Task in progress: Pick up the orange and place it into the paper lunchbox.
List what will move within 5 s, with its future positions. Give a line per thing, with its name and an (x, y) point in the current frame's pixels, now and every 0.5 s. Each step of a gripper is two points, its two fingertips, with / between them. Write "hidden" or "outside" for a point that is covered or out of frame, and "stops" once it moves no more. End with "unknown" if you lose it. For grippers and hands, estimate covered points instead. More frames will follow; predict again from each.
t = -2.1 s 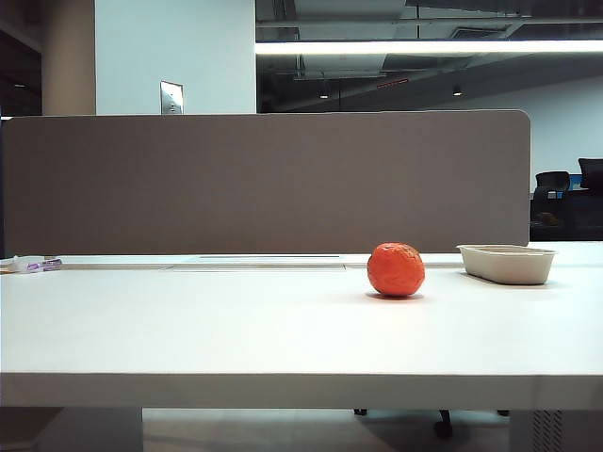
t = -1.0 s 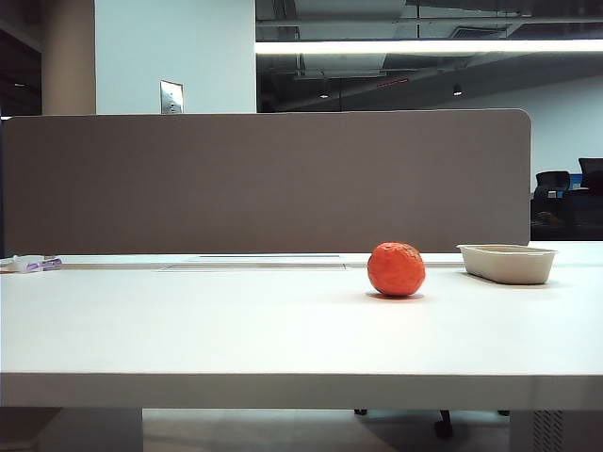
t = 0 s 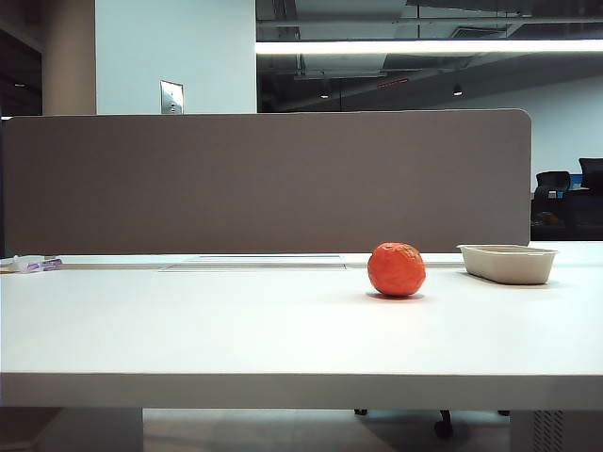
orange: (396, 269) (396, 269) (396, 269) (396, 269) (402, 269) (443, 235) (504, 182) (508, 226) (507, 256) (493, 254) (495, 255)
robot's right gripper: outside outside (441, 84)/(441, 84) (367, 191)/(411, 198) (365, 270)/(412, 275) (372, 255)/(408, 259) (472, 172)/(510, 173) (483, 221)/(519, 219) (493, 200)/(534, 197) outside outside

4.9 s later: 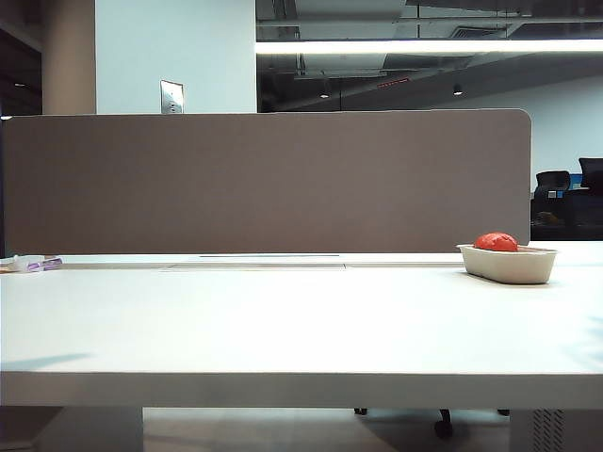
robot's left gripper: outside (51, 28)/(51, 28) (24, 73)/(24, 73) (30, 143)/(30, 143) outside outside outside stops

